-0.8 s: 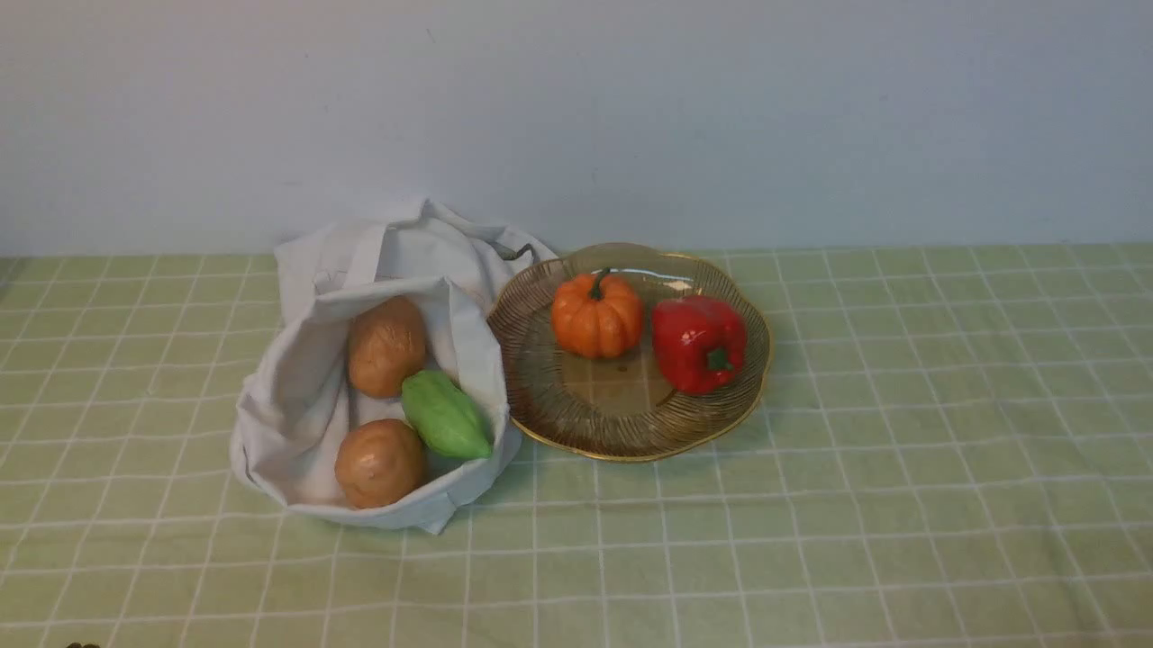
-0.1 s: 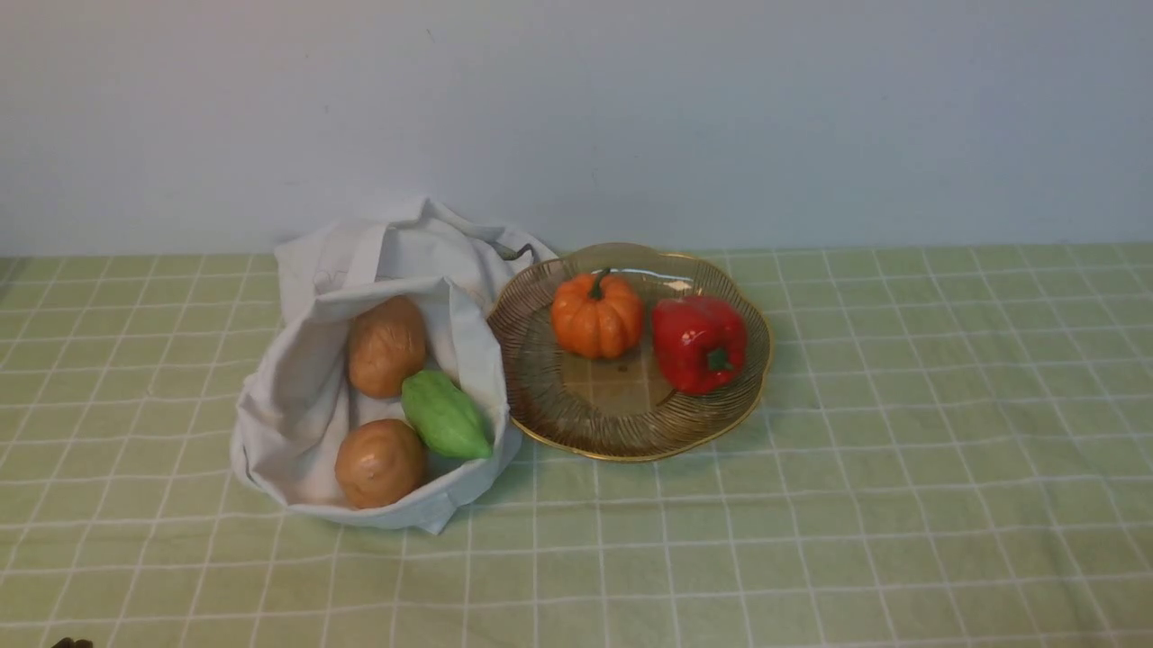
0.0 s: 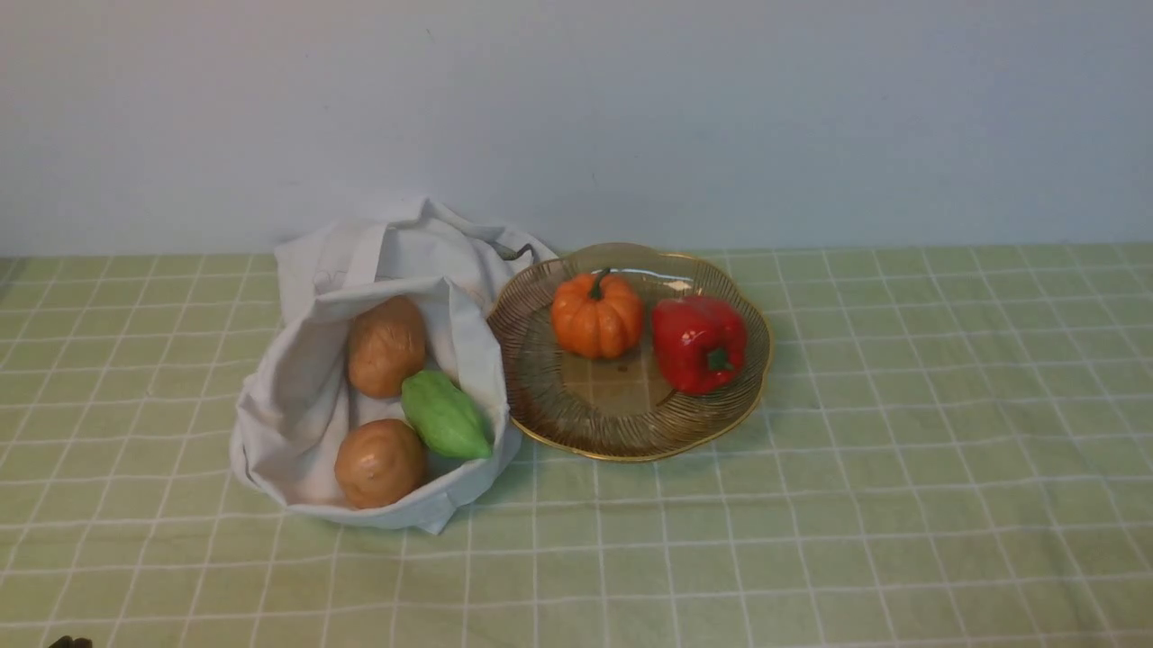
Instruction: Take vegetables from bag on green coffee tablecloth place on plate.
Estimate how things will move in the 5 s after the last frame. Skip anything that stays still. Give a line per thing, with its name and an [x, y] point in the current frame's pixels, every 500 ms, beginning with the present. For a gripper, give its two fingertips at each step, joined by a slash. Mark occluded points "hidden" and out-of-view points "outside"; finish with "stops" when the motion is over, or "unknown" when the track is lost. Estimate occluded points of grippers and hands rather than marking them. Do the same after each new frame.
brown potato: [380, 463] [380, 463] [380, 463] [380, 463] [380, 463] [381, 464] [367, 453] [333, 322] [587, 315] [624, 396] [641, 395]
robot's left gripper: outside outside outside [138, 628]/[138, 628] [382, 463]/[389, 463] [352, 435]/[415, 438] [353, 473]/[412, 478] [296, 328]/[363, 345] [560, 325]/[620, 326] [582, 386]/[649, 379] [567, 267]/[605, 267]

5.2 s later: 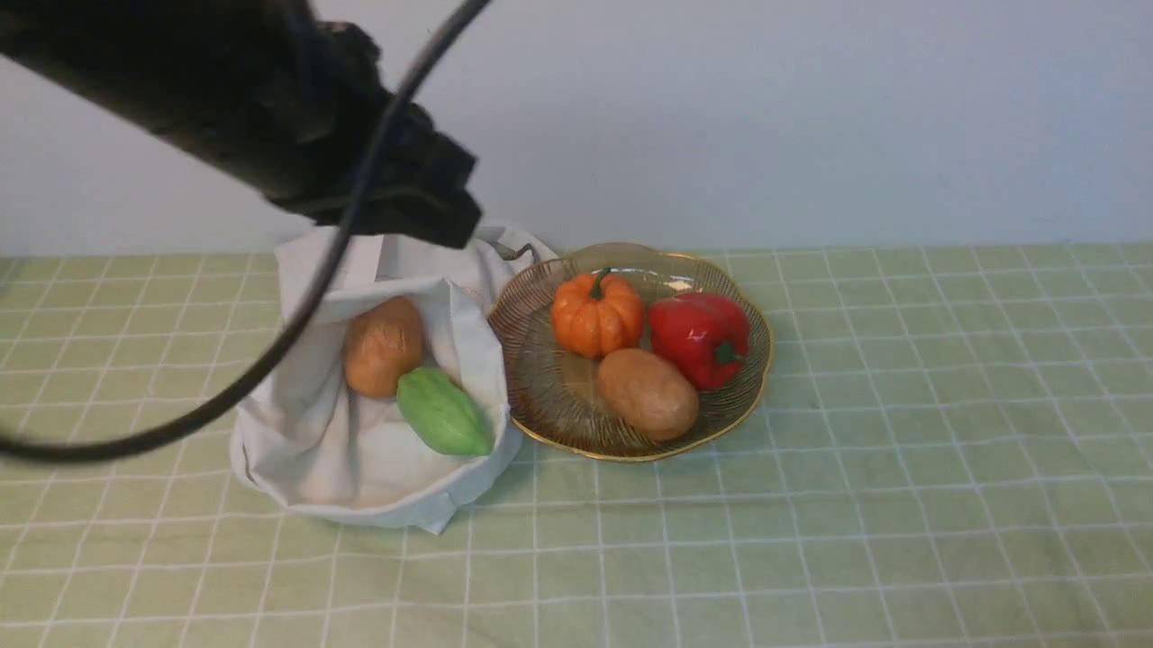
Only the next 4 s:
robot's left gripper: [456, 229]/[458, 230] [22, 375]/[22, 375] [32, 527]/[32, 527] [34, 529]/[34, 529] [60, 616]/[60, 616] outside stops

